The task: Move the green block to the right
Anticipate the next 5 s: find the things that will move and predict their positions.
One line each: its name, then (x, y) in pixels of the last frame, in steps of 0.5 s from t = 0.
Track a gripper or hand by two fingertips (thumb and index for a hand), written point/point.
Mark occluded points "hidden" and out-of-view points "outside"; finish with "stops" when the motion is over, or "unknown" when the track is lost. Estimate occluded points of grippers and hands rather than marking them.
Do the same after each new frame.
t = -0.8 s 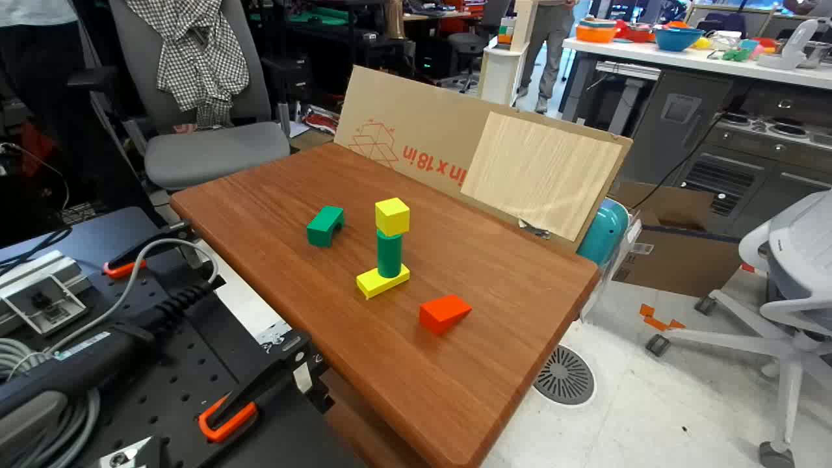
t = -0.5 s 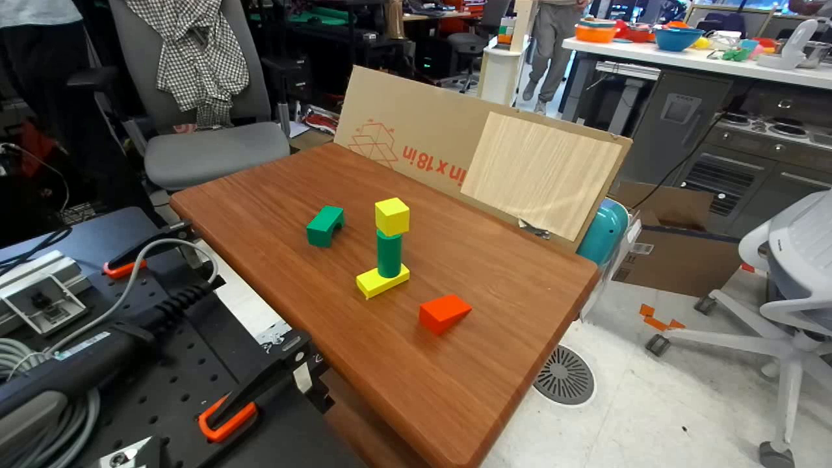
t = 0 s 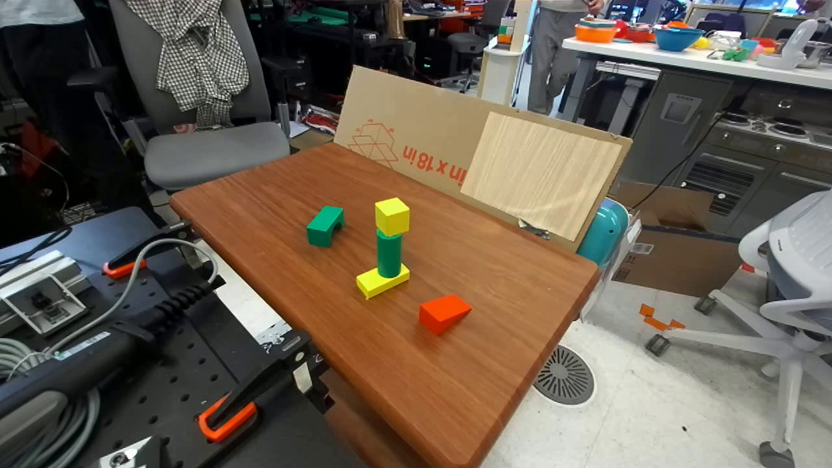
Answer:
green arch block: (325, 226) (325, 226) (325, 226) (325, 226) (325, 226) (325, 226) (325, 226) (325, 226) (325, 226) (325, 226) (334, 212)
human hand on the left: outside outside outside (9, 103)/(17, 110) (36, 107)/(43, 115) (53, 110)/(60, 119) (44, 110)/(53, 119) (41, 105)/(51, 115) (40, 102)/(50, 113) (46, 110)/(56, 119) (47, 114)/(56, 123)
human hand on the right: (588, 3)/(590, 9) (553, 4)/(552, 10) (523, 7)/(522, 15) (527, 21)/(524, 32) (637, 38)/(631, 55) (714, 44)/(706, 65) outside outside outside outside outside
gripper: outside outside outside outside (250, 46)/(215, 39) (314, 113)/(275, 105) (352, 153)/(312, 141) (351, 183)/(304, 171) (358, 211)/(308, 199) (355, 221)/(307, 209) (333, 221)/(310, 215)

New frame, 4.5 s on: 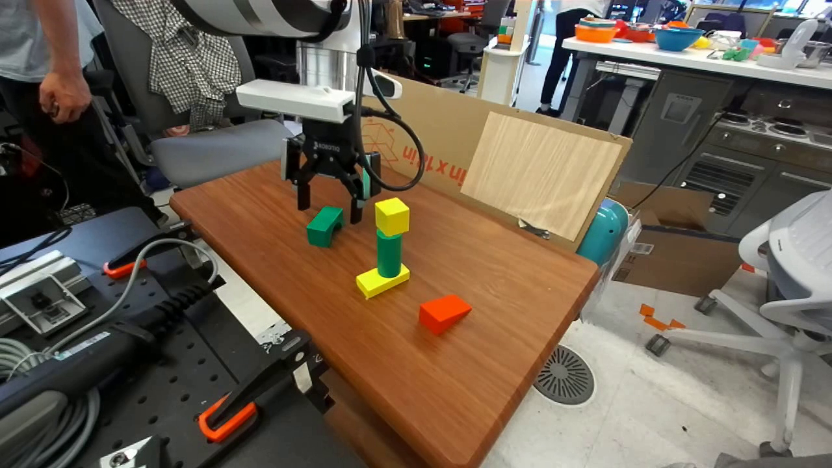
green arch block: (325, 226) (335, 211) (344, 196) (355, 182) (377, 187) (400, 192) (423, 200) (445, 227) (450, 247) stops
human hand on the left: (47, 110)/(56, 120) (47, 114)/(56, 123) (47, 118)/(57, 126) (47, 122)/(57, 129) (49, 118)/(59, 126) (52, 115)/(61, 123) (53, 112)/(62, 121) (55, 115)/(64, 124) (58, 112)/(67, 122) (33, 108)/(41, 117) (1, 95)/(8, 101)
gripper: (354, 221)/(307, 209) (332, 220)/(310, 214) (344, 199)/(327, 194) (374, 180)/(361, 173) (409, 178)/(402, 169) (410, 190)/(411, 180) (430, 205)/(434, 195) (452, 235)/(457, 223) (457, 255)/(462, 243) (469, 246)/(478, 219) (490, 129)/(478, 109)

